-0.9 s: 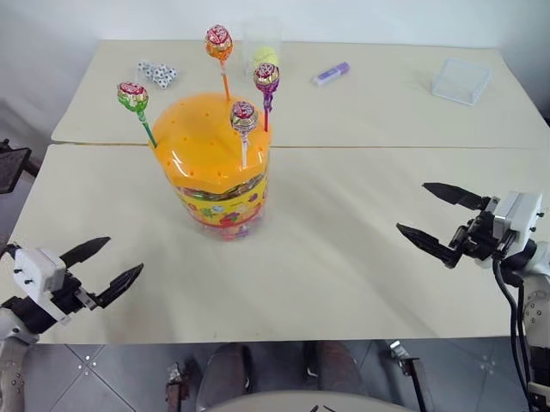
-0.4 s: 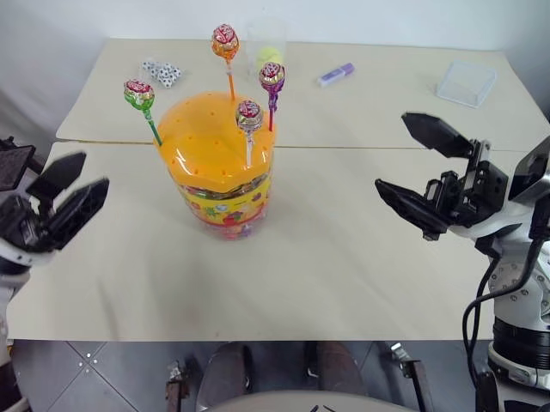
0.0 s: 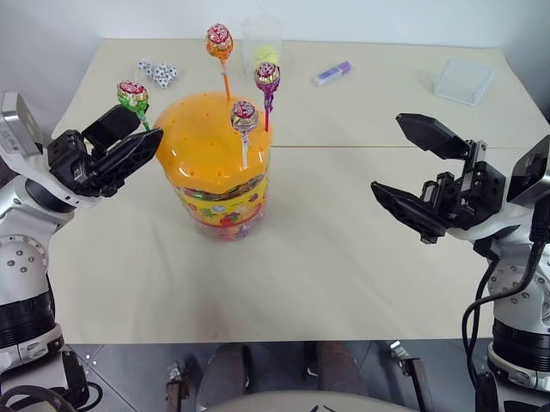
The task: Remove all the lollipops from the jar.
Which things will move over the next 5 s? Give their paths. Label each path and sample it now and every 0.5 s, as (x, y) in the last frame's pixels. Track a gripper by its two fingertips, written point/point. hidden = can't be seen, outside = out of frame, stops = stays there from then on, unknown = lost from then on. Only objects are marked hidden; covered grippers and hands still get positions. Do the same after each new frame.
green lollipop: (137, 107) (70, 51) (93, 204) (124, 233) (135, 224) stops
purple lollipop: (267, 88) (261, 88) (266, 88) (259, 88) (249, 88) (282, 89) (370, 89) (397, 157) (411, 230) hidden hidden
silver lollipop with white stick: (244, 127) (239, 126) (243, 126) (236, 128) (225, 129) (224, 131) (227, 133) (219, 134) (218, 133) (229, 130) (242, 107)
orange lollipop: (221, 53) (215, 51) (219, 52) (211, 53) (198, 54) (199, 53) (206, 53) (195, 55) (191, 56) (205, 53) (200, 49)
left gripper: (136, 111)/(162, 130) (88, 45)/(93, 44) (112, 201)/(118, 203) (82, 184)/(101, 205) (69, 136)/(89, 170) (84, 146)/(98, 182) (104, 167)/(118, 210) (113, 177)/(128, 221) (104, 181)/(121, 220) (92, 173)/(109, 208) (96, 161)/(109, 200)
right gripper: (396, 116)/(371, 183) (378, 136)/(359, 209) (338, 182)/(336, 245) (304, 114)/(294, 169) (268, 79)/(252, 117) (274, 97)/(271, 113) (357, 96)/(354, 103) (374, 127)/(367, 148) (337, 135)/(327, 182) (233, 136)/(222, 182) (222, 126)/(219, 130)

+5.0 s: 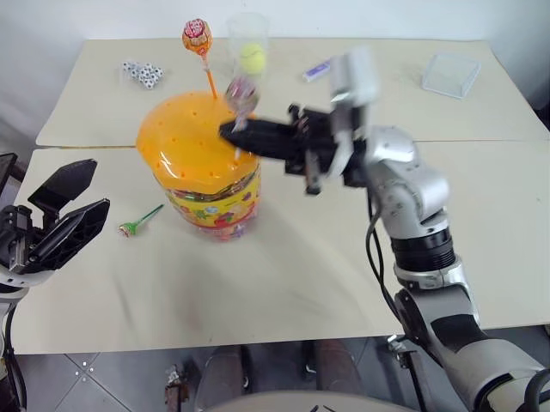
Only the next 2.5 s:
purple lollipop: hidden (409, 231) (404, 224) (387, 214) stops
silver lollipop with white stick: (242, 107) (411, 195) (409, 199) (378, 183) (367, 176) (371, 176)
orange lollipop: (200, 49) (188, 54) (192, 54) (204, 52) (194, 53) (312, 23)
left gripper: (96, 161)/(109, 200) (167, 199)/(178, 255) (143, 194)/(155, 247) (70, 173)/(85, 205) (54, 166)/(71, 193) (100, 174)/(112, 217)
right gripper: (222, 126)/(219, 130) (410, 199)/(407, 204) (392, 183)/(381, 206) (261, 73)/(241, 114) (206, 66)/(197, 87) (314, 26)/(310, 35)

